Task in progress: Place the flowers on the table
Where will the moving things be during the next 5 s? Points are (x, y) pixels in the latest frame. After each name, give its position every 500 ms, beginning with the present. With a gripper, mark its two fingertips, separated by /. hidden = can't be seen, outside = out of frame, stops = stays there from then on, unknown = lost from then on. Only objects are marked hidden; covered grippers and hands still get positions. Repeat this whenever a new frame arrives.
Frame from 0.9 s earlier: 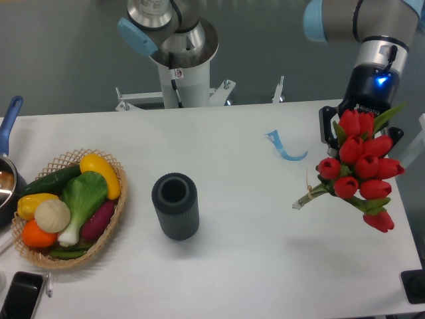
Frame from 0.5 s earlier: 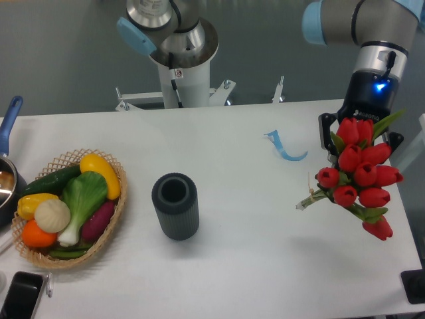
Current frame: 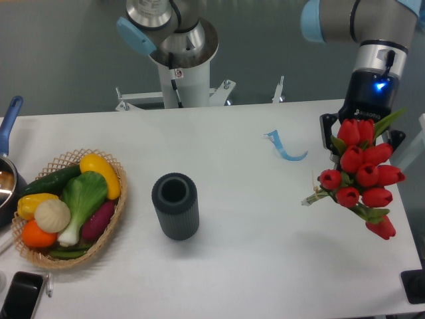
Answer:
red tulip bouquet: (357, 179) (356, 183) (345, 192) (334, 200) (314, 211) (295, 223) (282, 232) (277, 233) (273, 234) stops
gripper: (359, 182)/(335, 176) (358, 184)/(334, 179) (360, 185)/(337, 182) (345, 198)/(323, 194) (327, 206)/(308, 202) (309, 217)/(292, 212) (298, 227)/(282, 221) (290, 233)/(275, 226) (303, 235)/(268, 221) (343, 221)/(301, 210) (376, 184)/(335, 167)

